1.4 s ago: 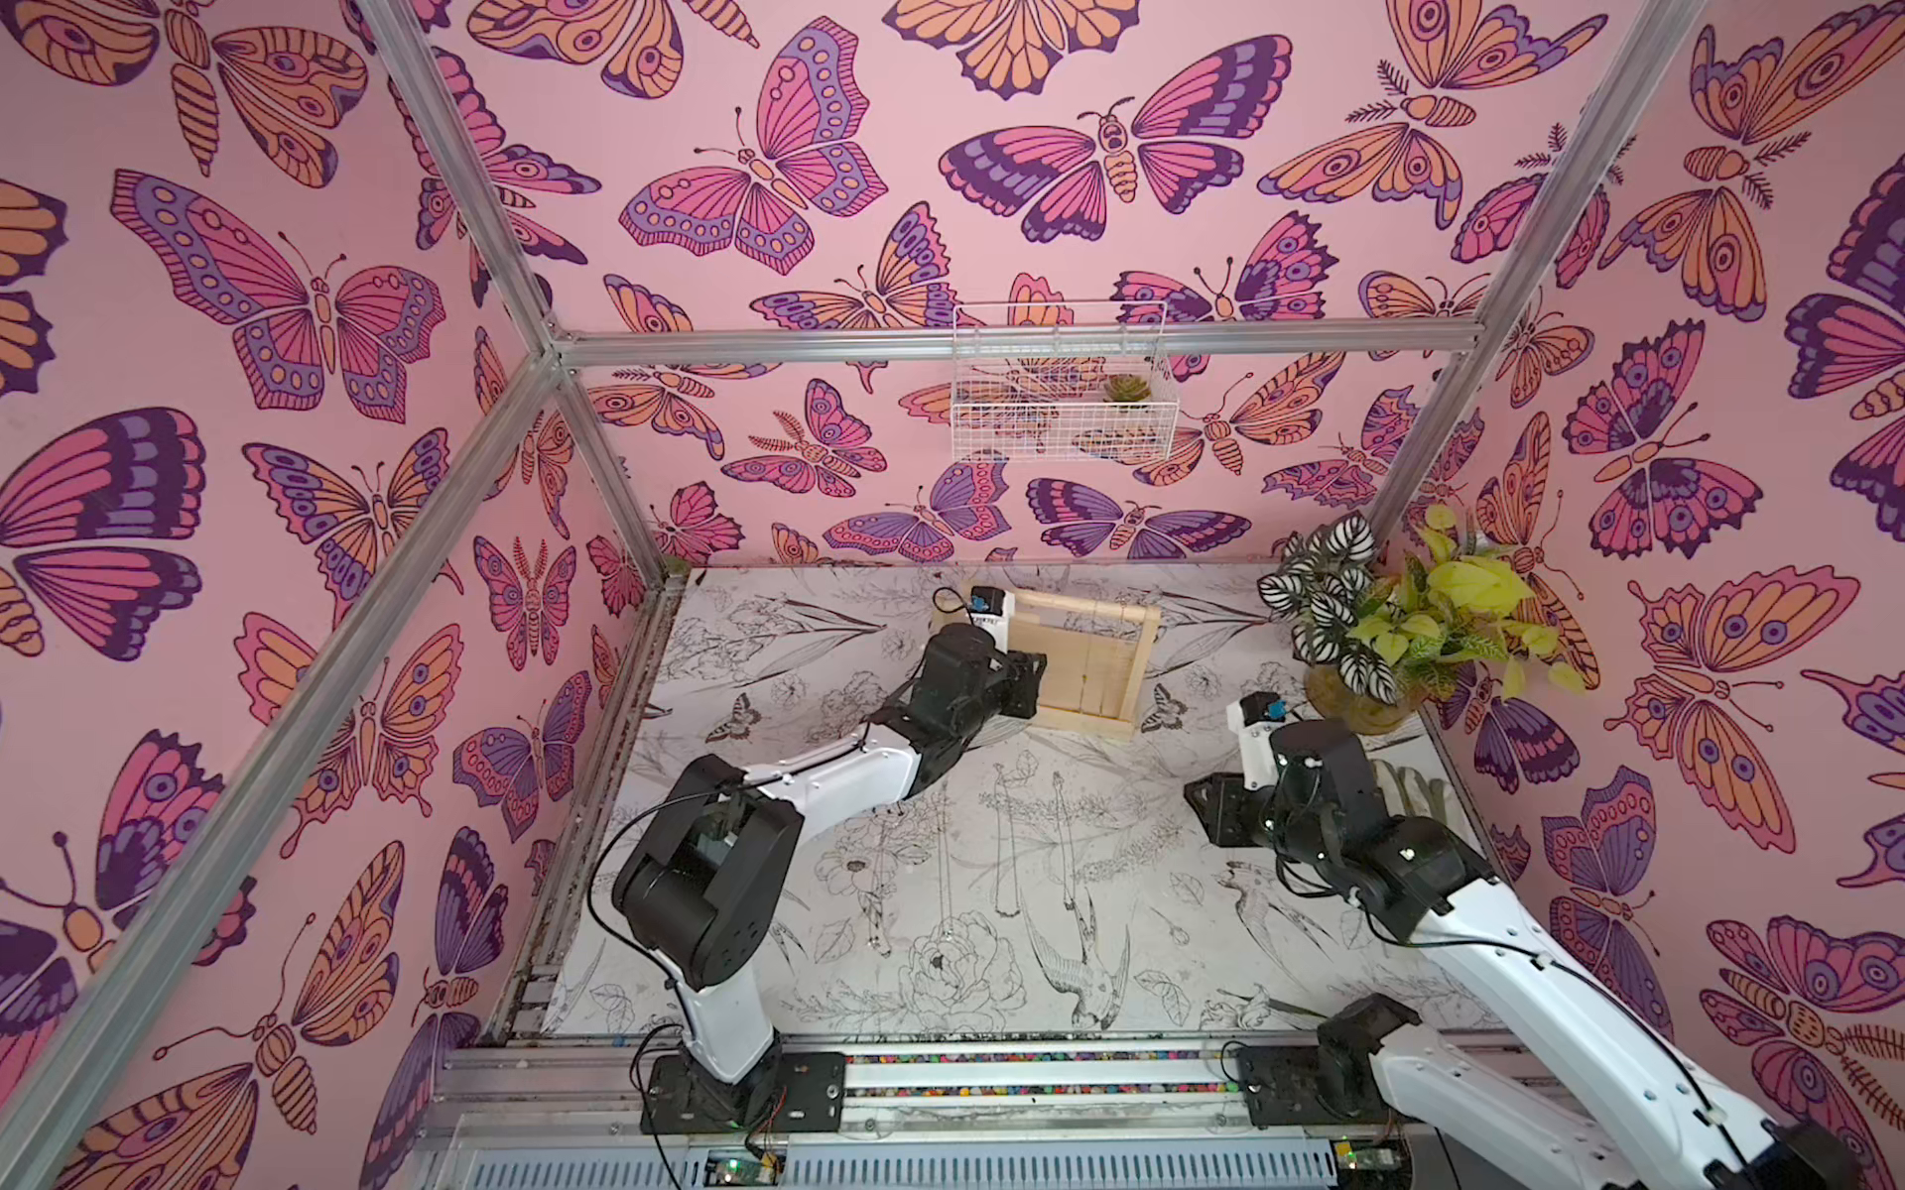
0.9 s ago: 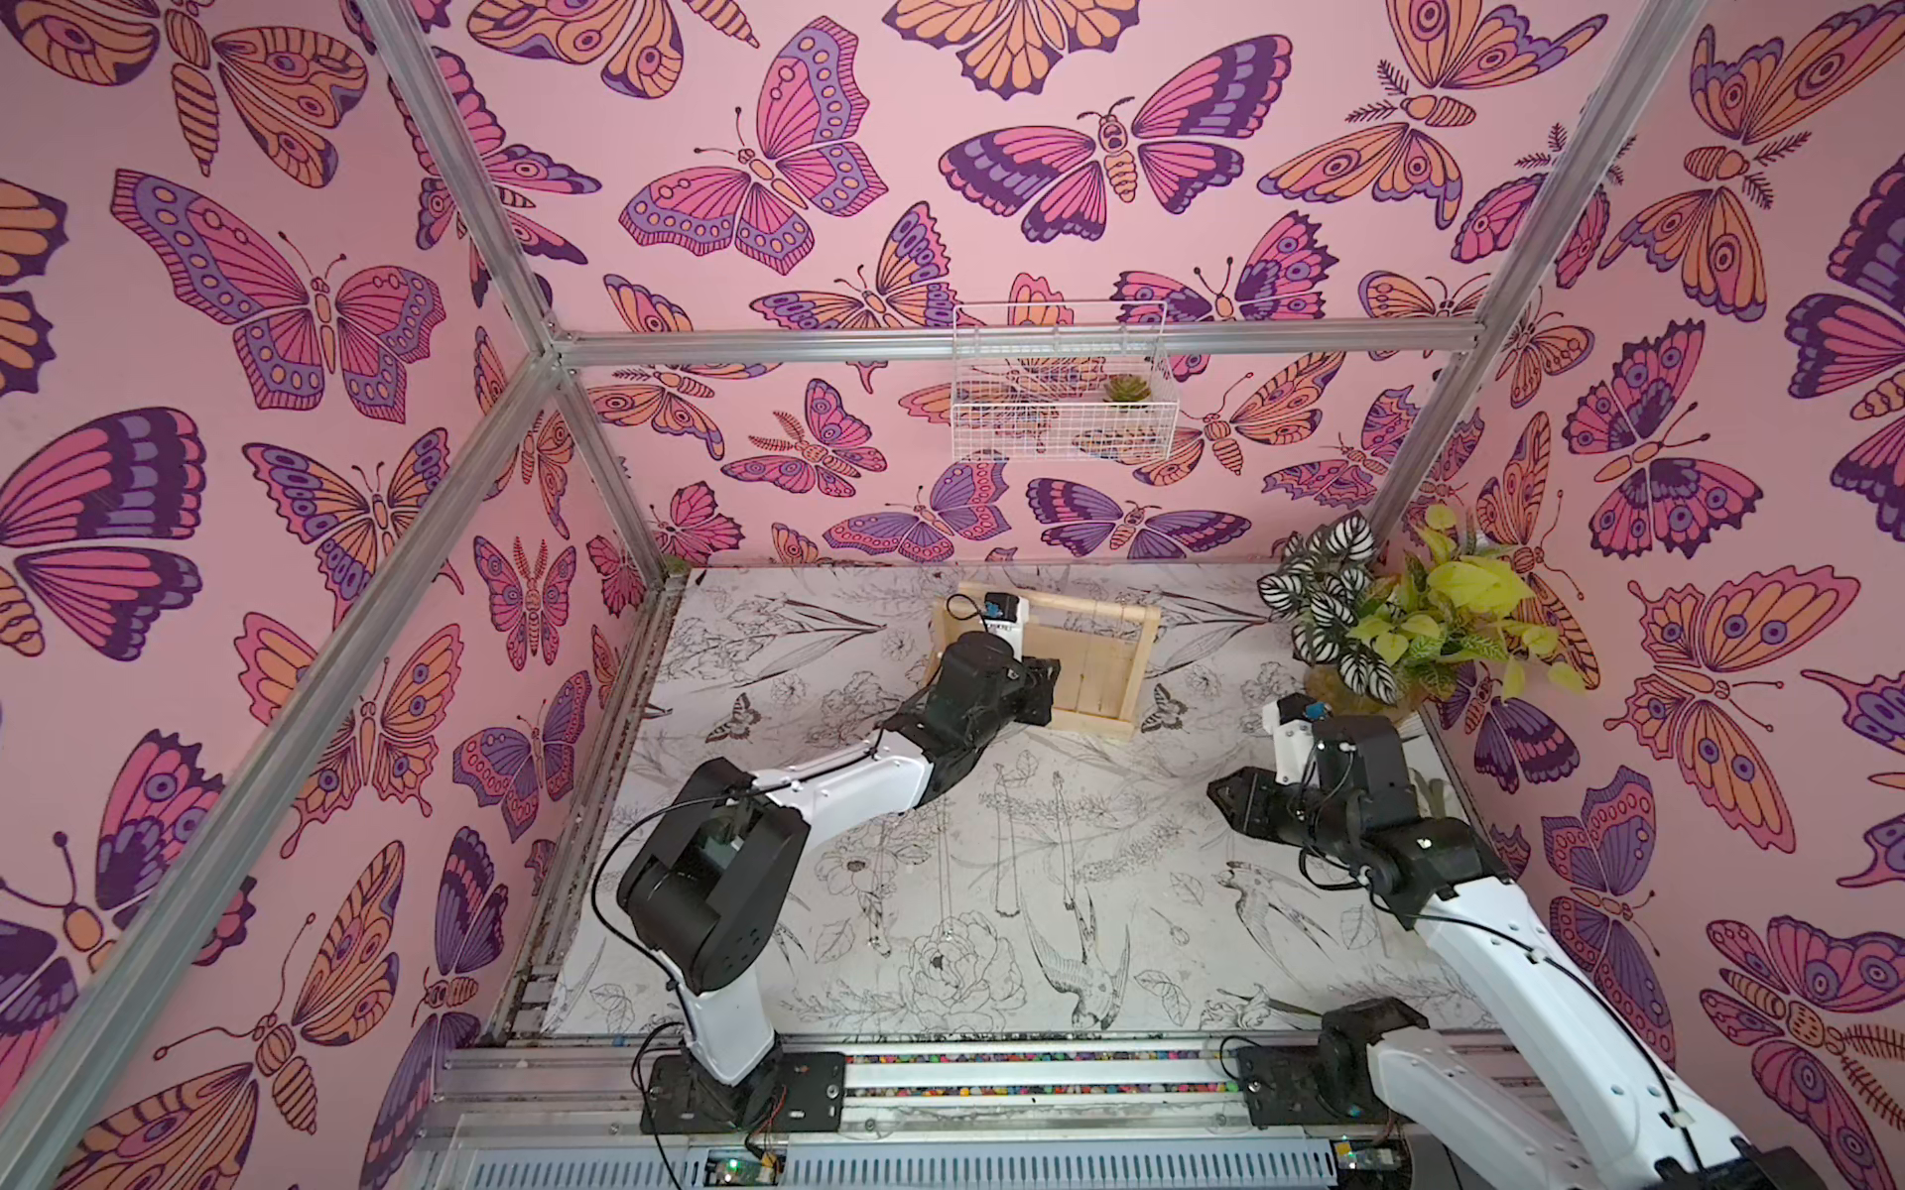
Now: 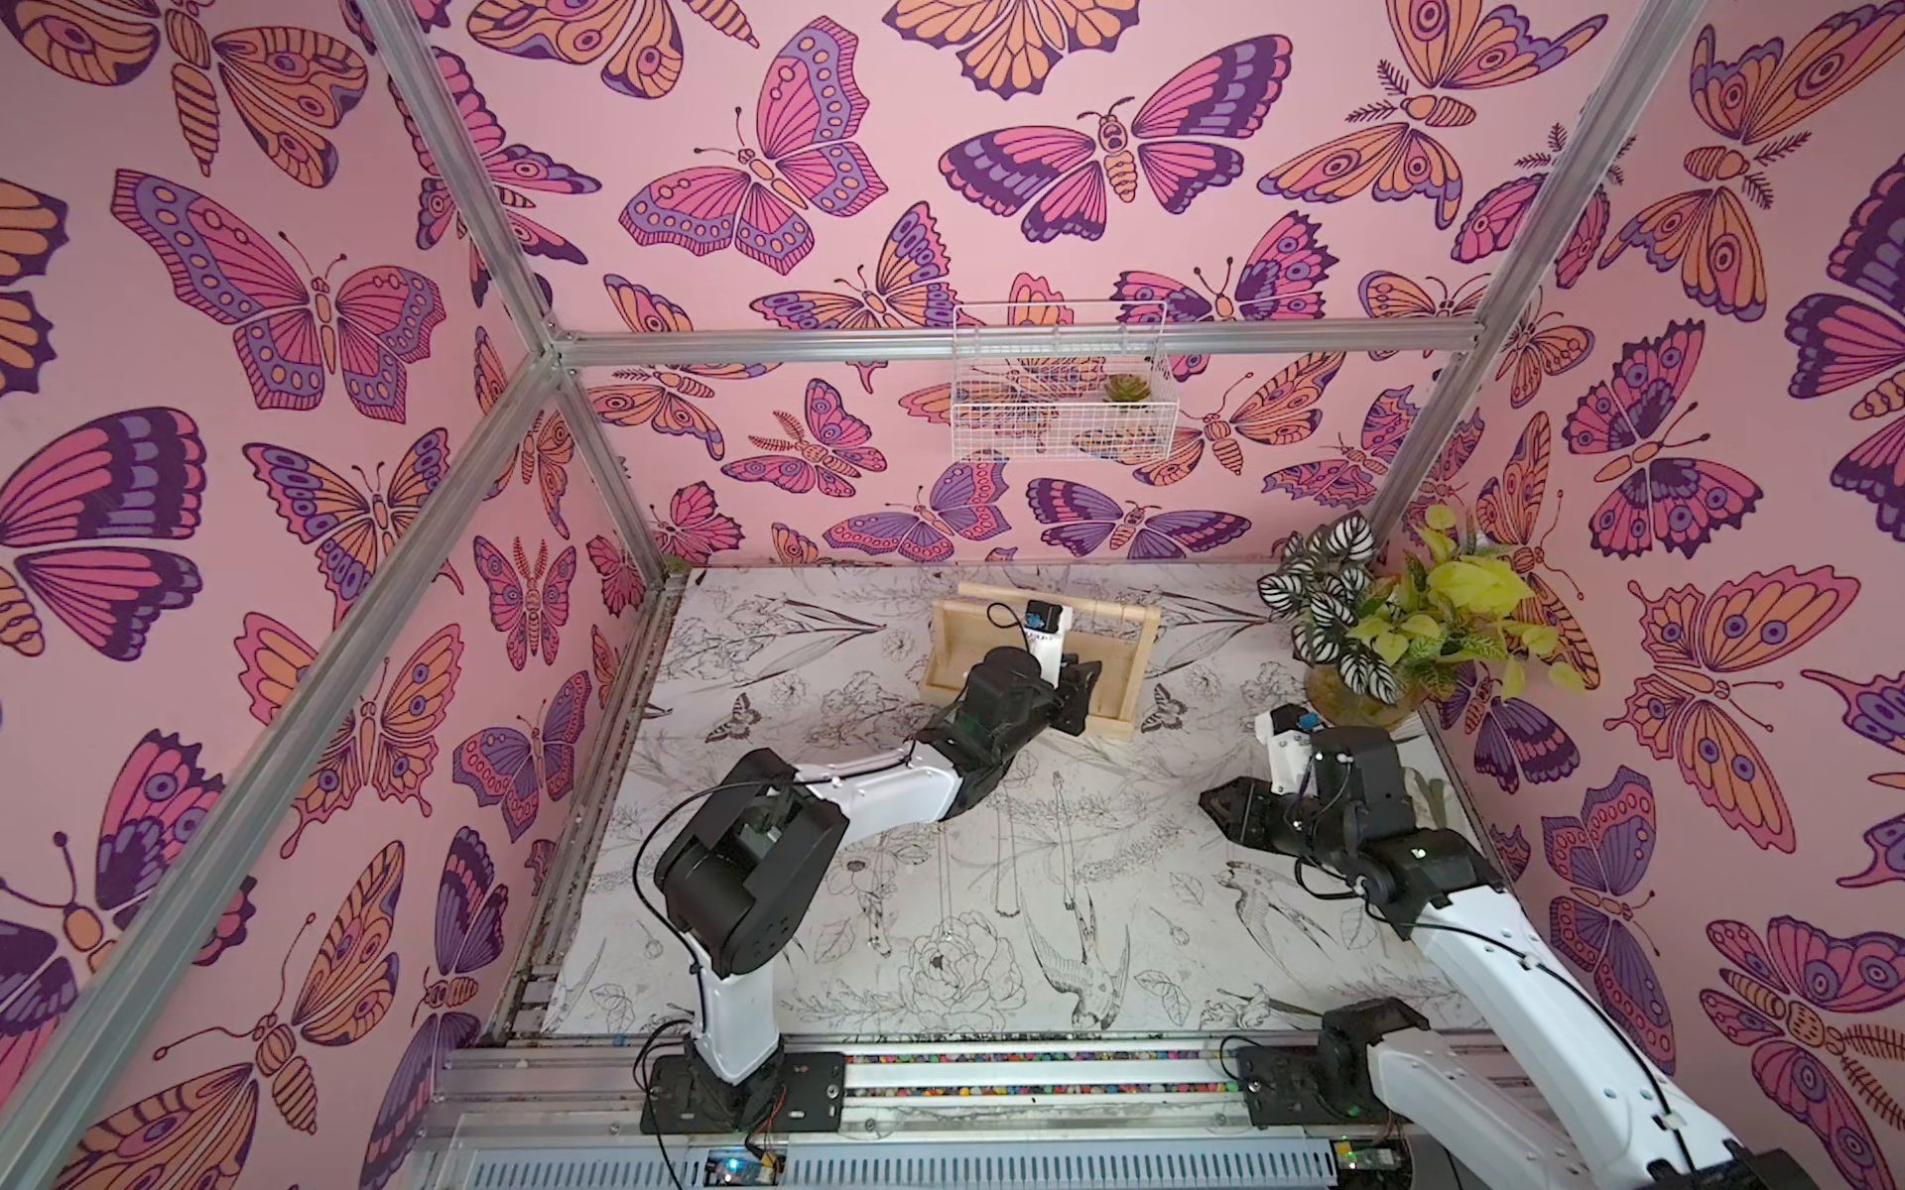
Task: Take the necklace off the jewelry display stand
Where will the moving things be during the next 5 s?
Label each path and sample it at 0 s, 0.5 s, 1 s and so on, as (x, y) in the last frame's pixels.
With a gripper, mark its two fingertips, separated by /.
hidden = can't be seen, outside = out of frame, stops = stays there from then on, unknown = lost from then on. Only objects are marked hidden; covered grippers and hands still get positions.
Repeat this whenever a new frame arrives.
robot's left gripper: (1080, 659)/(1101, 666) (1084, 627)/(1104, 634) (1091, 616)/(1104, 620) (1095, 617)/(1096, 617) (1055, 609)/(1056, 609) (998, 592)/(999, 592) (984, 590)/(985, 590) (928, 563)/(929, 563) (859, 527)/(860, 527) (826, 563)/(827, 562) (837, 587)/(837, 587)
robot's right gripper: (1201, 798)/(1216, 803) (1200, 798)/(1214, 802) (1199, 804)/(1213, 807) (1198, 803)/(1213, 807) (1193, 804)/(1207, 807) (1191, 802)/(1204, 805) (1181, 803)/(1194, 806) (1145, 783)/(1170, 783) (1098, 743)/(1139, 739) (1066, 698)/(1111, 694) (1057, 661)/(1101, 662)

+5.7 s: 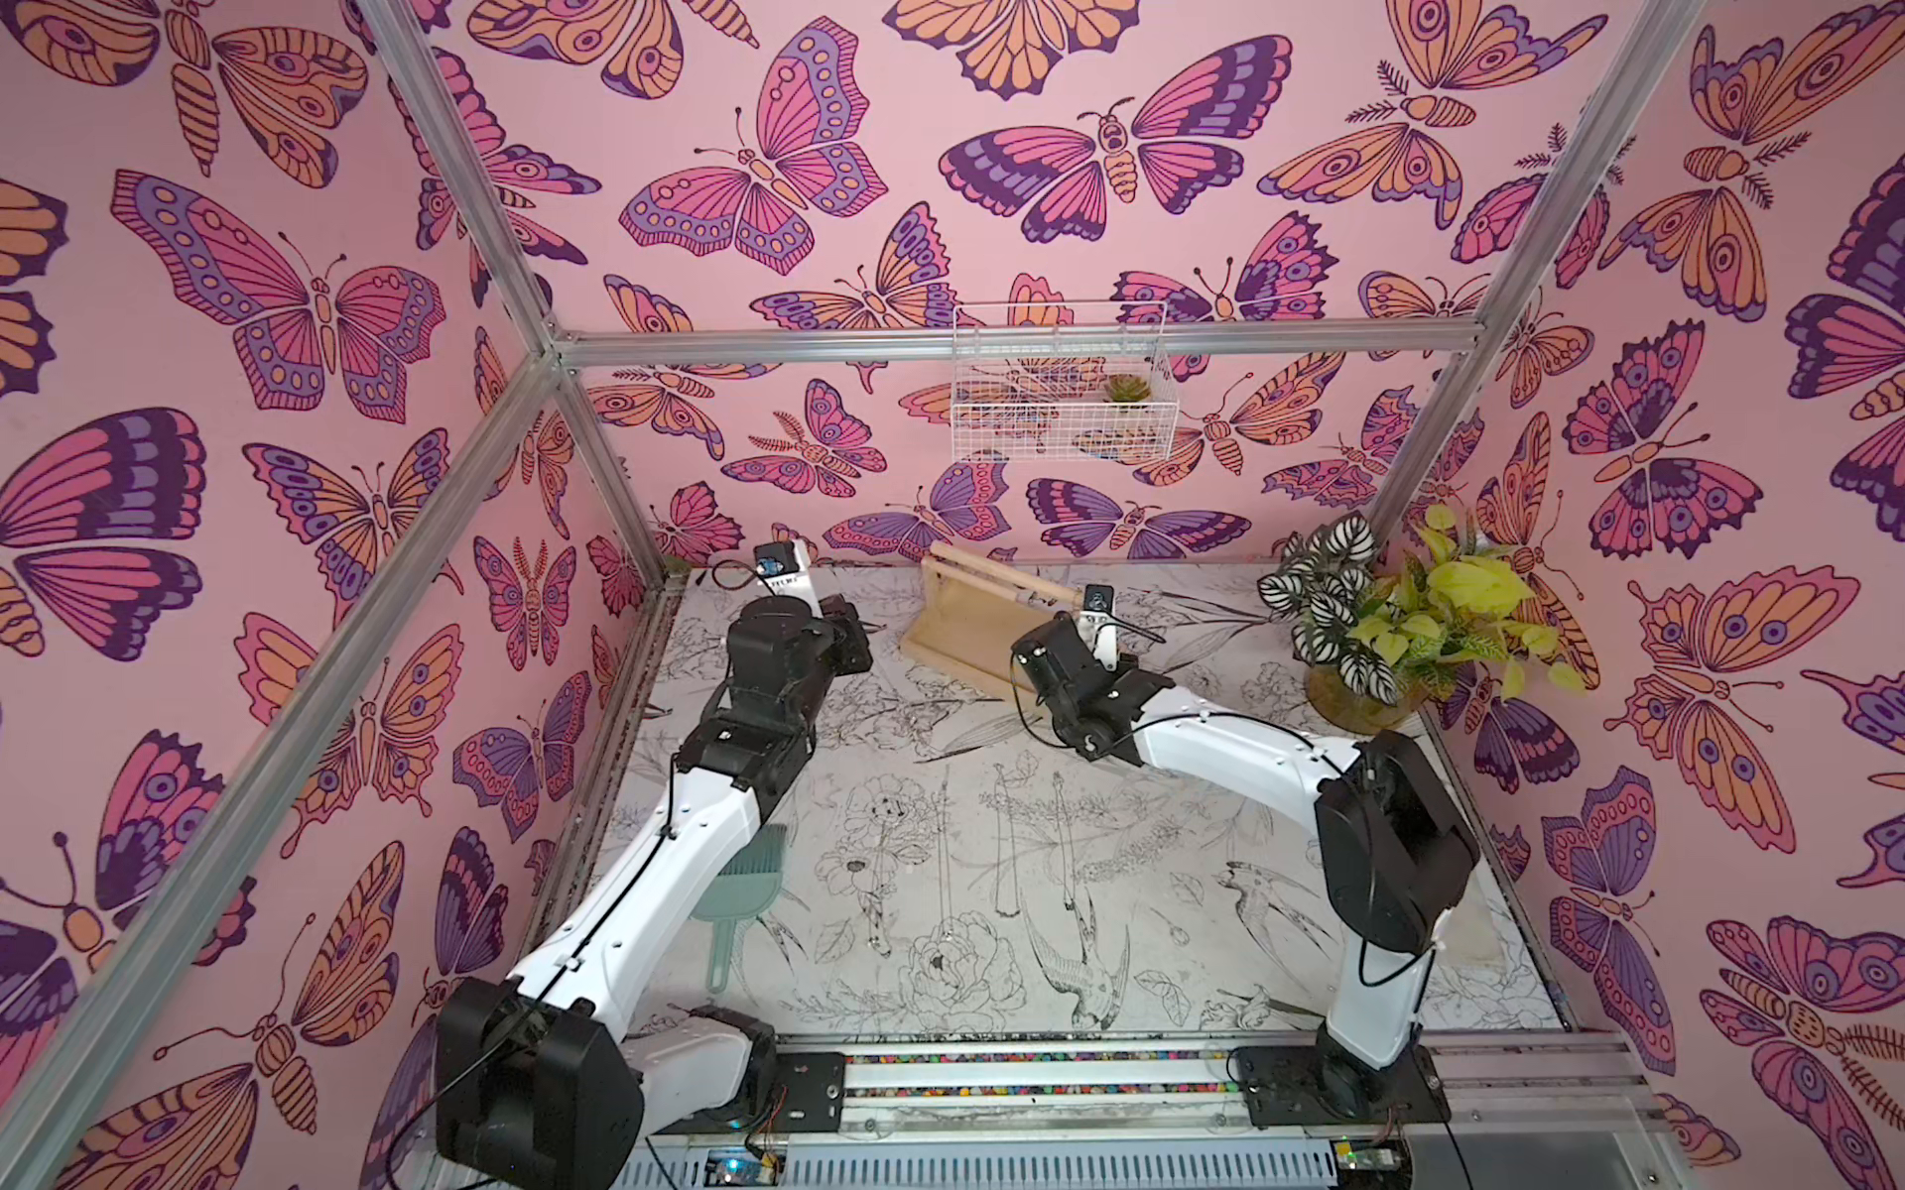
thin chain necklace: hidden hidden hidden hidden hidden (1031, 771) (1048, 776) (1051, 780) (1054, 783) (1061, 784) (1087, 782)
robot's left gripper: (840, 600)/(841, 600) (846, 612)/(847, 611) (847, 613)/(848, 613) (909, 640)/(909, 640) (1016, 701)/(1017, 701) (1031, 714)/(1031, 714) (1046, 720)/(1046, 720) (1052, 726)/(1052, 726) (1061, 728)/(1061, 729) (1060, 729)/(1060, 729) (1046, 744)/(1063, 756)
robot's right gripper: (1079, 656)/(1118, 660) (1094, 653)/(1120, 656) (1163, 650)/(1194, 657) (1149, 670)/(1182, 675) (1103, 782)/(1122, 772) (1079, 816)/(1093, 801) (1069, 783)/(1081, 769) (1061, 763)/(1076, 746) (1047, 755)/(1062, 739) (1052, 739)/(1052, 739) (1087, 712)/(1087, 712)

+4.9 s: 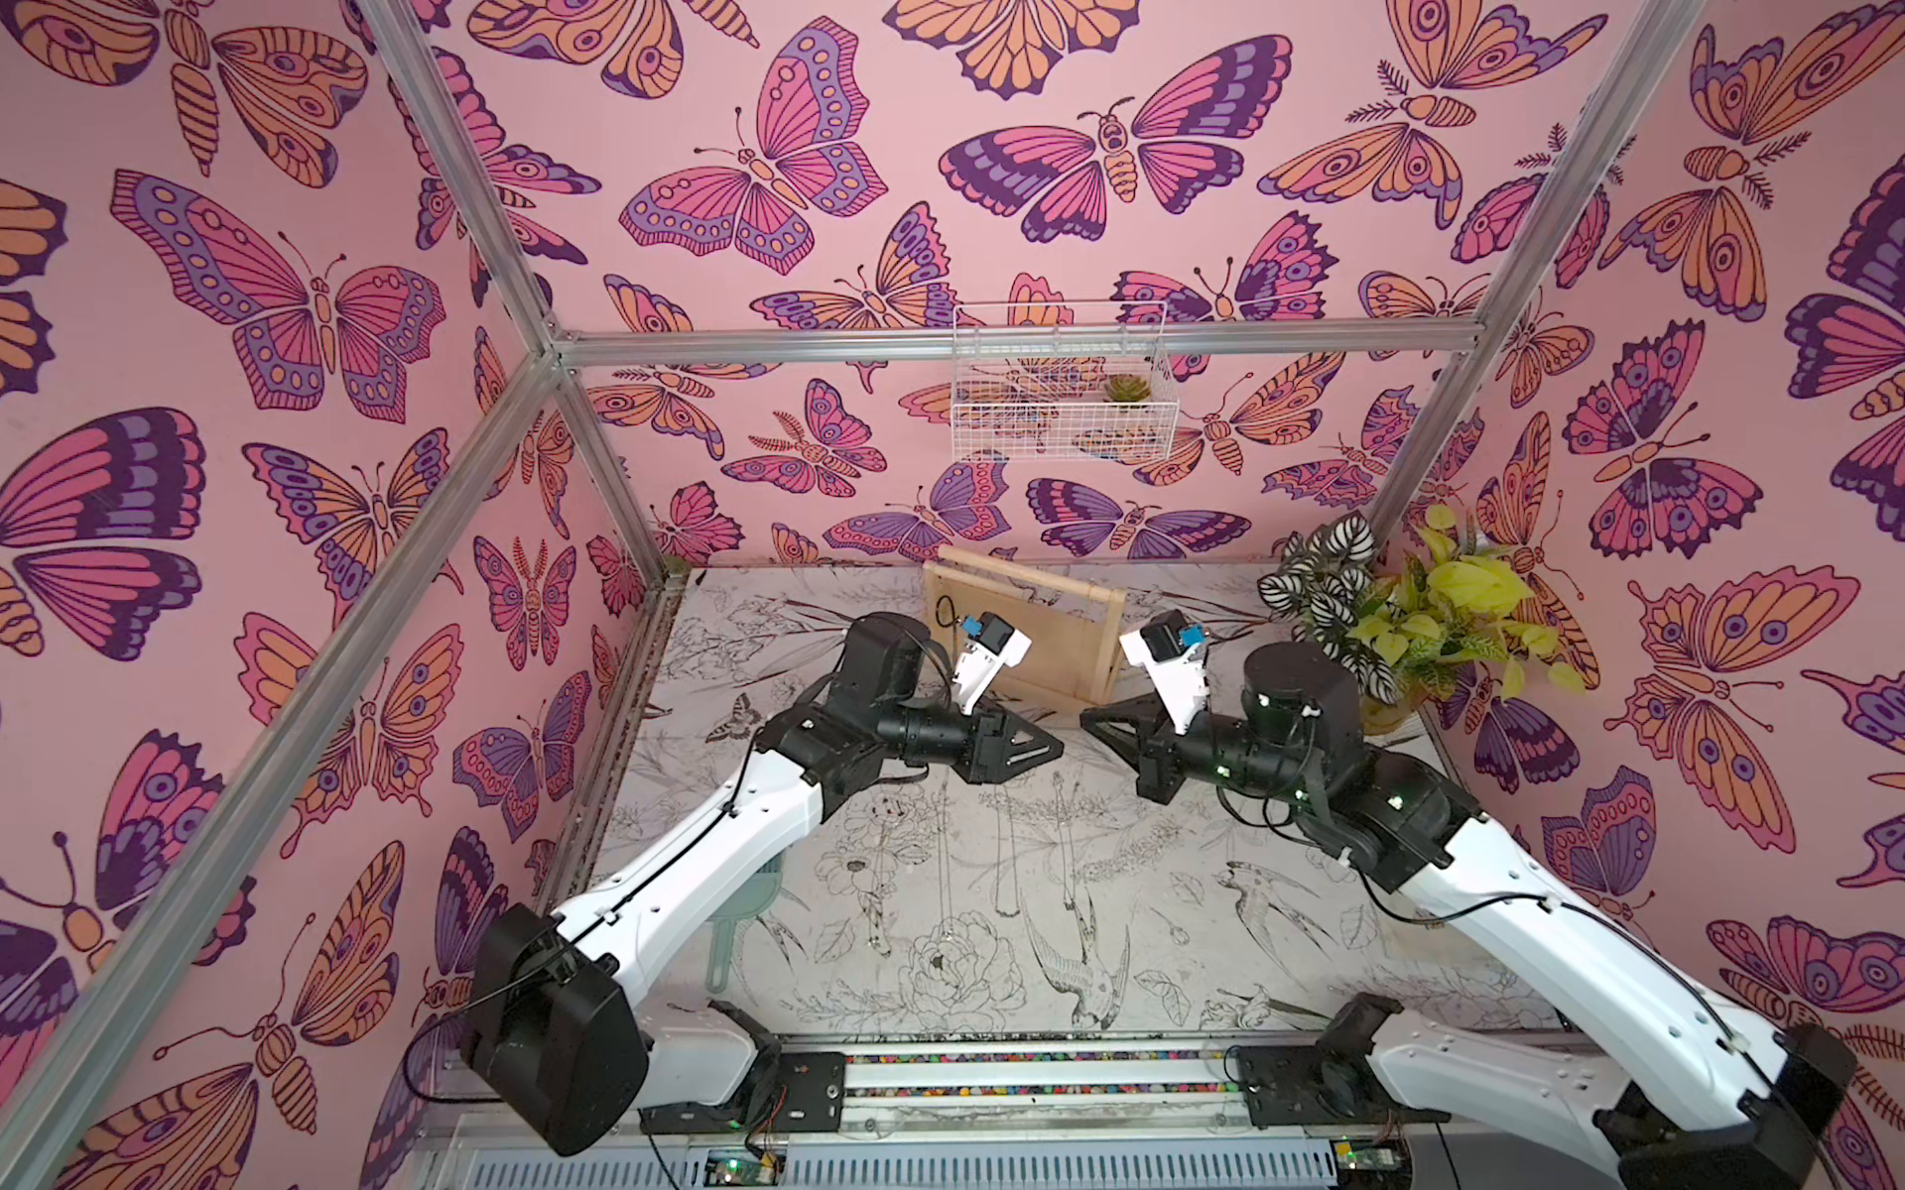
thin chain necklace: (1081, 779) (1112, 805) (1133, 885) (1143, 905) (1143, 896) (1137, 876) stops
robot's left gripper: (1048, 741)/(1062, 751) (1032, 745)/(1053, 765) (1017, 759)/(1041, 777) (1017, 760)/(1042, 776) (1021, 761)/(1046, 776) (1026, 754)/(1051, 768) (1023, 752)/(1047, 768) (1020, 755)/(1044, 771) (1018, 756)/(1043, 773) (1005, 752)/(1035, 764) (966, 744)/(997, 746)
robot's right gripper: (1082, 719)/(1082, 719) (1124, 741)/(1124, 741) (1144, 856)/(1144, 856) (1143, 855)/(1143, 855) (1138, 813)/(1138, 813) (1122, 787)/(1122, 787) (1107, 786)/(1107, 786) (1111, 774)/(1111, 774) (1093, 768)/(1127, 768) (1094, 735)/(1130, 732) (1048, 677)/(1088, 675)

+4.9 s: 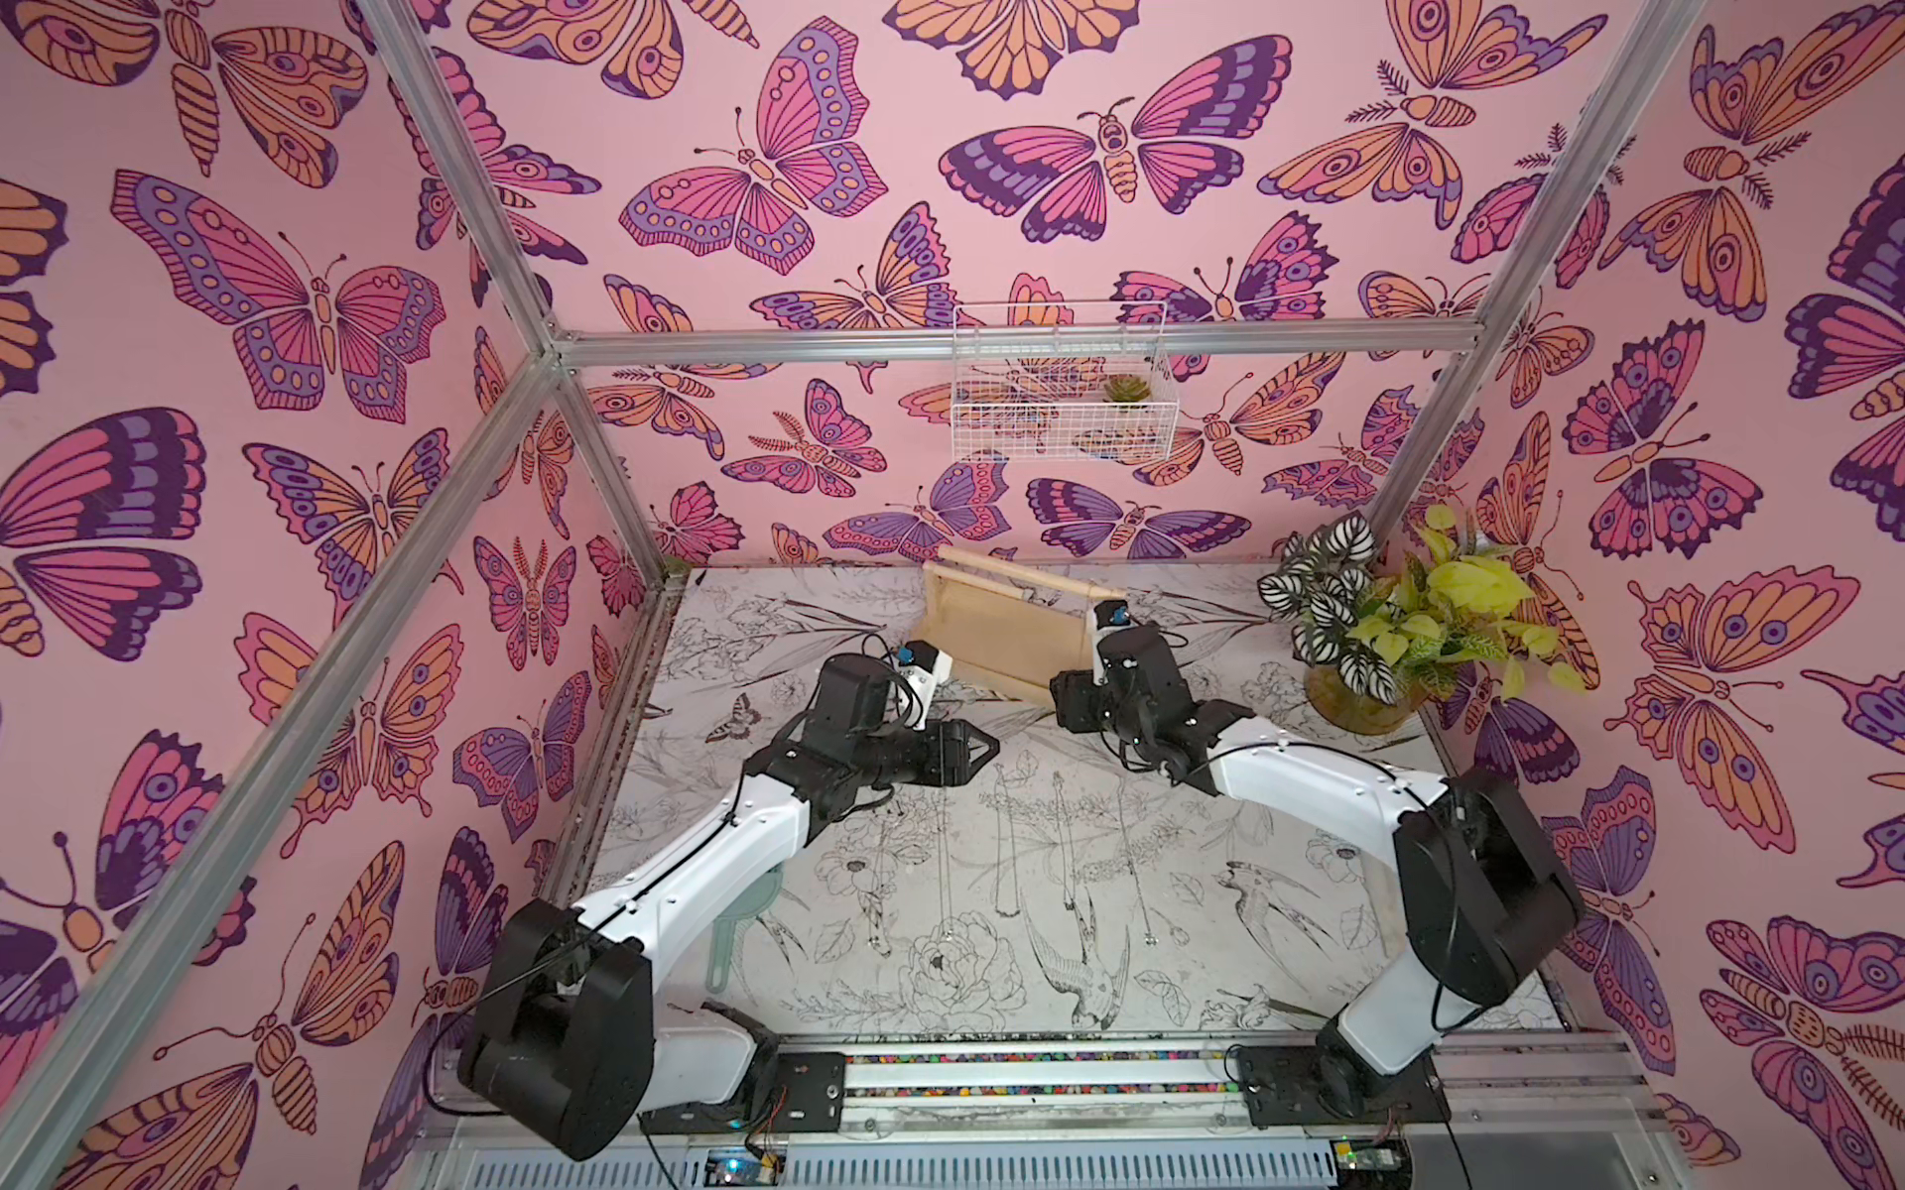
wooden jewelry display stand: (1021, 634) (1021, 634) (1035, 635) (1057, 637) (1079, 639) stops
robot's right gripper: (1052, 684)/(1092, 681) (1080, 633)/(1124, 638) (1122, 616)/(1166, 625) (1185, 612)/(1228, 627) (1170, 613)/(1210, 623) (1180, 614)/(1214, 627) (1166, 607)/(1187, 618) (1159, 607)/(1175, 610) (1168, 602)/(1197, 605) (1164, 605)/(1192, 608) (1161, 594)/(1183, 596)

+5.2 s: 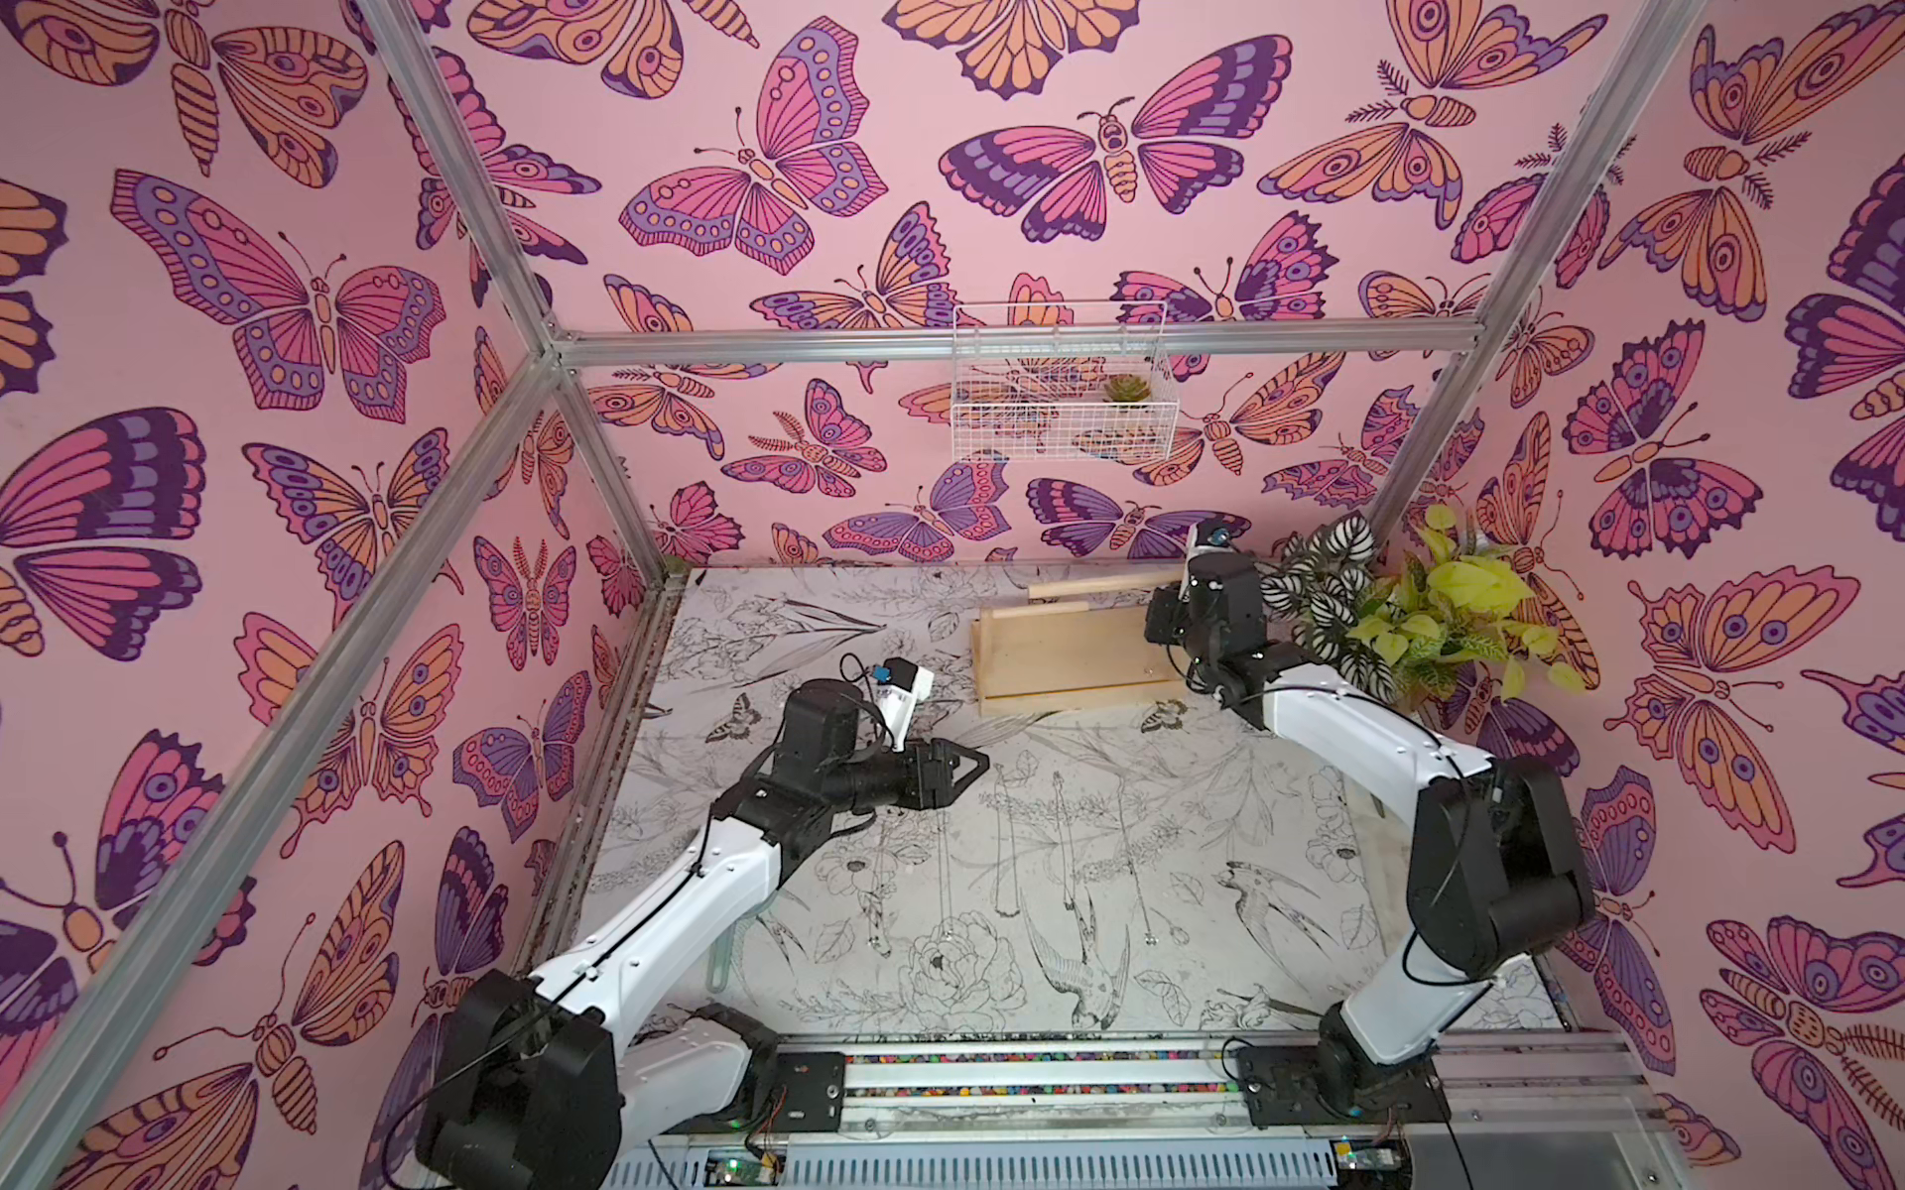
thin chain necklace: hidden hidden (1089, 643) (1012, 657) (973, 639) (1026, 655) (1138, 752) (1209, 885) (1221, 925) (1222, 919) (1215, 903)
robot's right gripper: (1166, 590)/(1173, 590) (1158, 589)/(1158, 589) (1089, 590)/(1089, 590) (1006, 610)/(1006, 610) (962, 582)/(962, 582) (1002, 592)/(1002, 592) (1167, 699)/(1167, 699) (1220, 849)/(1220, 849) (1231, 891)/(1231, 891) (1236, 873)/(1236, 873) (1223, 845)/(1223, 845)

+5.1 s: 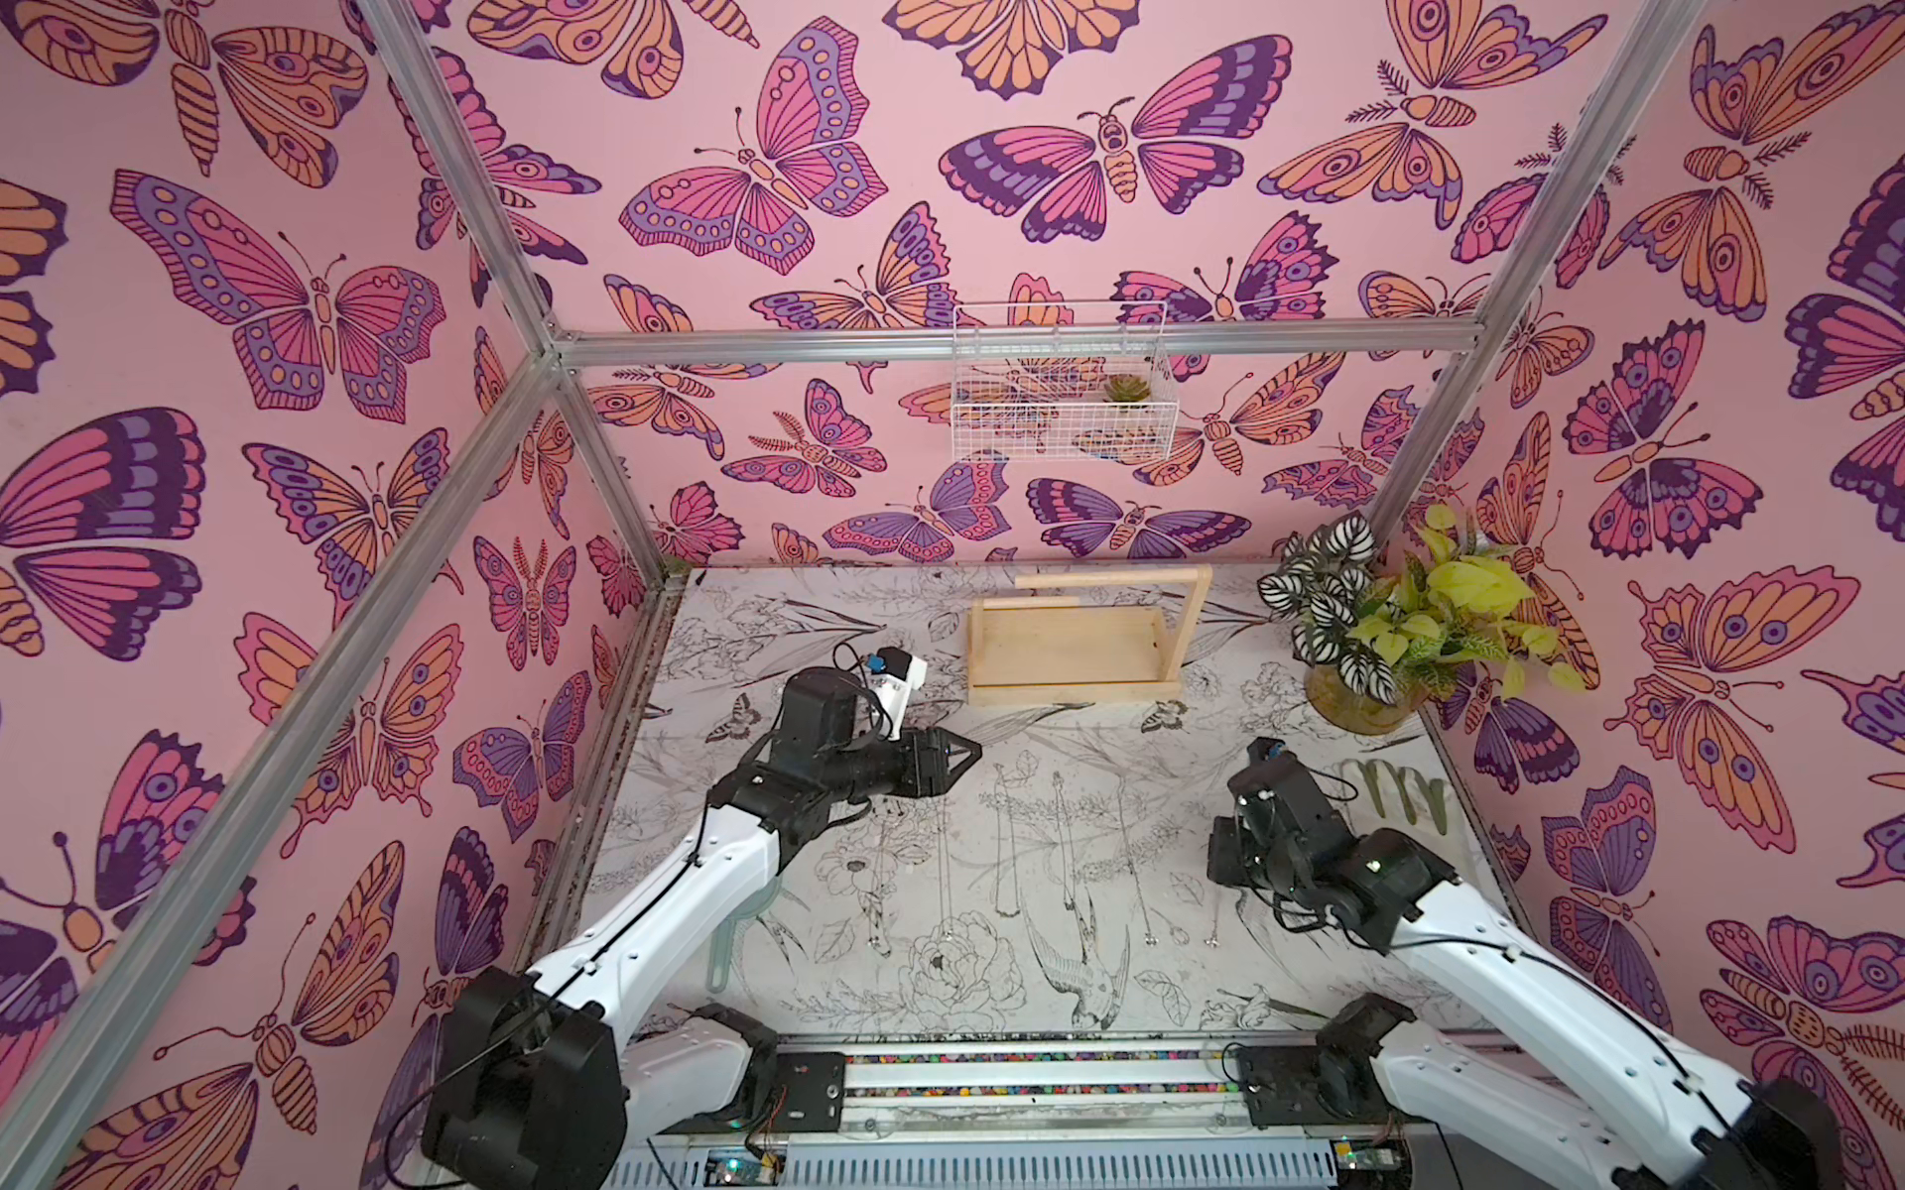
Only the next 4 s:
thin chain necklace: (1214, 901) (1205, 883) (1200, 871) stops
robot's left gripper: (949, 749)/(979, 751) (955, 745)/(984, 746) (955, 741)/(984, 743) (948, 738)/(983, 740) (806, 696)/(869, 675) (739, 769)/(817, 766) (751, 748)/(824, 748) (745, 726)/(815, 724) (749, 728)/(819, 727)
robot's right gripper: (1221, 841)/(1221, 841) (1193, 814)/(1193, 814) (1176, 813)/(1177, 814) (1155, 800)/(1193, 802) (1263, 684)/(1343, 705) (1270, 735)/(1348, 748) (1261, 720)/(1337, 734) stops

